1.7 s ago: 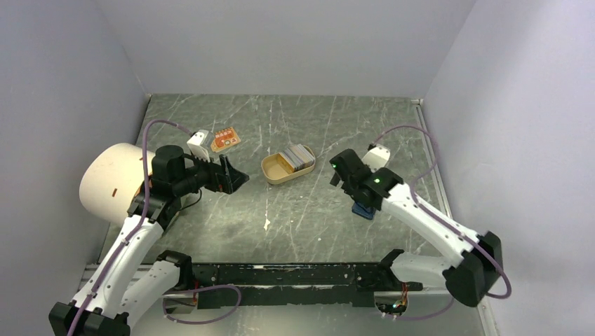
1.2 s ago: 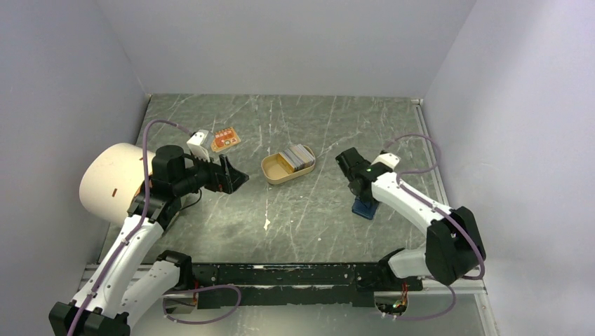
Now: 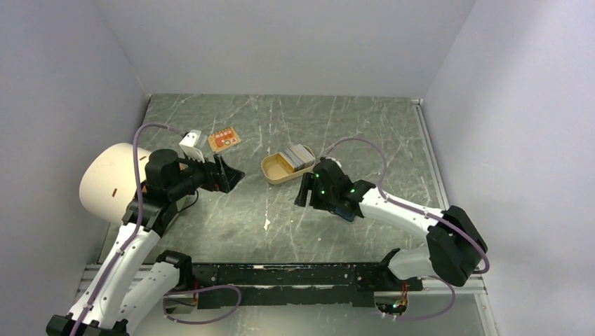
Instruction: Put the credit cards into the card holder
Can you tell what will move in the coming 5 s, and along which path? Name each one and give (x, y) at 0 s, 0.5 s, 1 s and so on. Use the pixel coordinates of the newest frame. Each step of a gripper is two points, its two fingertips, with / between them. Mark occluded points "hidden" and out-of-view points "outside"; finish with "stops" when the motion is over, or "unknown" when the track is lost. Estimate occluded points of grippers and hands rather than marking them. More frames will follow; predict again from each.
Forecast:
blue card holder: (348, 205) (349, 204) (341, 210) (305, 226) (303, 224) (301, 223) (300, 222) (283, 216) (283, 213) (283, 218) (295, 220)
robot's left gripper: (223, 167)/(242, 172) (223, 168)/(243, 172) (224, 168)/(243, 172) (225, 170)/(244, 173) (218, 167)/(238, 170) (209, 164)/(231, 167) (209, 164)/(230, 166) (231, 174)/(244, 174) (240, 189)/(250, 187) (249, 197)/(256, 194) (253, 205)/(262, 201)
robot's right gripper: (296, 202)/(315, 205) (338, 178)/(362, 186) (332, 192)/(354, 197) (301, 226)/(319, 228) (307, 219)/(317, 216) (297, 217)/(306, 212) (300, 214)/(300, 214) (287, 212)/(287, 212) (293, 217)/(293, 217) (291, 217)/(291, 217) (302, 220)/(302, 220)

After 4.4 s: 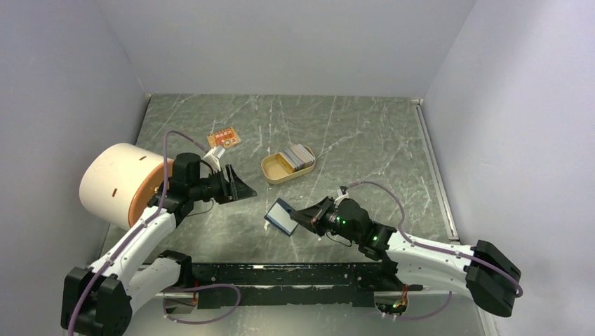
blue card holder: (282, 217) (294, 220) (300, 221) (302, 222) (303, 223) (306, 223) (308, 224) stops
robot's left gripper: (248, 195)/(256, 192) (252, 204)/(261, 200) (267, 216)/(274, 212) (280, 207)/(285, 204) (245, 172)/(259, 173) (227, 175)/(242, 174) (225, 178)/(240, 177) (238, 197)/(250, 194) (238, 191)/(250, 188) stops
robot's right gripper: (291, 215)/(292, 215) (300, 220)/(300, 220) (308, 216)/(308, 219) (306, 206)/(317, 214) (296, 210)/(312, 217) (291, 220)/(307, 224) (305, 218)/(307, 219) (295, 214)/(295, 214) (295, 217)/(309, 216) (303, 218)/(313, 217) (316, 214)/(316, 214)

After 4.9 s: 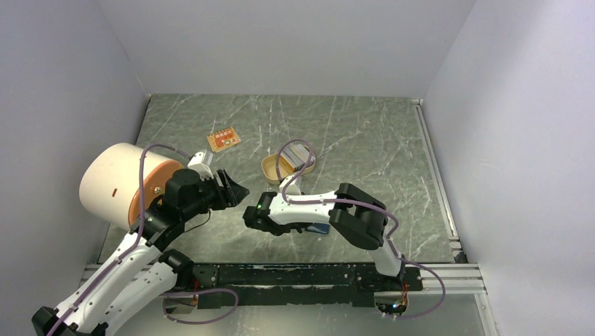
blue card holder: (312, 224) (302, 222) (292, 221) (286, 224) (289, 224) (291, 224) (293, 224) (295, 219) (288, 219) (287, 222) (287, 224)
robot's left gripper: (235, 192)/(248, 189) (239, 194)/(251, 192) (252, 202)/(265, 199) (265, 213)/(275, 210) (268, 220)/(278, 216) (273, 220)/(282, 218) (280, 221)/(284, 220) (281, 216)/(282, 216) (276, 214)/(276, 214) stops
robot's right gripper: (315, 214)/(316, 214) (294, 212)/(294, 212) (299, 219)/(299, 219) (299, 219)/(299, 219) (305, 220)/(305, 220) (308, 222)/(308, 222) (309, 223)/(309, 223) (310, 223)/(320, 225) (278, 220)/(290, 220) (278, 226)/(293, 225) (286, 227)/(301, 227)

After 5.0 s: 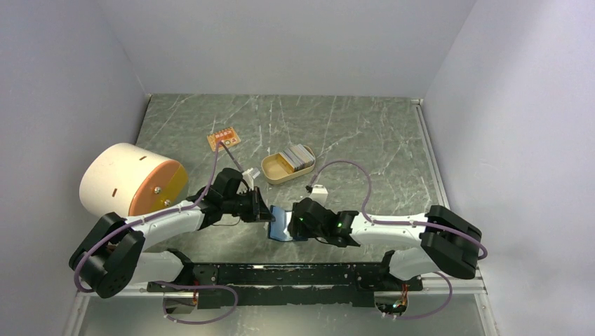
robot's right gripper: (289, 227)/(303, 227) (303, 229)/(317, 229) (281, 217)/(295, 217) (276, 216)/(291, 216) (292, 219)/(306, 220) (299, 223)/(312, 223) (298, 222)/(311, 222) (298, 222)/(310, 222) (284, 218)/(298, 217) stops

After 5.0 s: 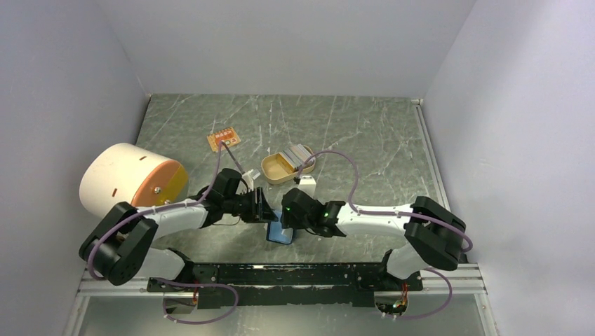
robot's left gripper: (271, 220)/(277, 218) (275, 218)/(280, 217) (278, 221)/(282, 219) (282, 220)/(282, 220) (276, 219)/(276, 218) (273, 220)/(273, 220) (270, 216)/(270, 216) (265, 213)/(265, 213) (260, 221)/(260, 221) stops
robot's right gripper: (282, 219)/(295, 219) (287, 222)/(299, 221) (289, 223)/(300, 222) (290, 223)/(301, 223) (304, 225)/(314, 225) (298, 216)/(310, 215) (286, 169)/(305, 164) (279, 159)/(299, 149) (281, 161)/(300, 150) (286, 157)/(301, 149) (289, 154)/(299, 149)

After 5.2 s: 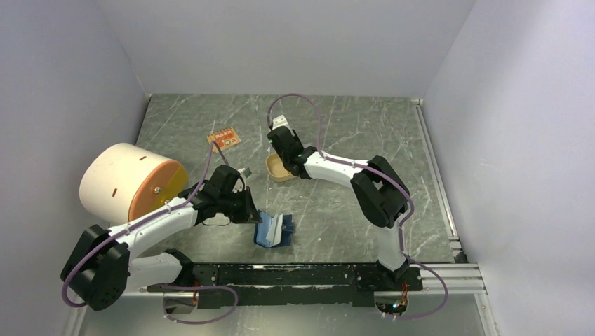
blue card holder: (273, 229) (275, 229) (277, 225) (284, 219) stops
gold credit card: hidden hidden (291, 164) (296, 190) (273, 202) (277, 210) (286, 216) (293, 219) stops
robot's left gripper: (261, 220)/(261, 220) (262, 220)/(262, 220) (265, 217)/(265, 217) (271, 211)/(271, 211) (271, 211)/(271, 211) (270, 212)/(270, 212) (269, 214)/(269, 214) (266, 218)/(267, 218) stops
robot's right gripper: (290, 154)/(298, 150) (290, 150)/(291, 150) (293, 154)/(293, 154) (296, 186)/(296, 186) (273, 195)/(273, 195) (277, 200)/(277, 200) (287, 205)/(287, 205) (293, 212)/(293, 212) stops

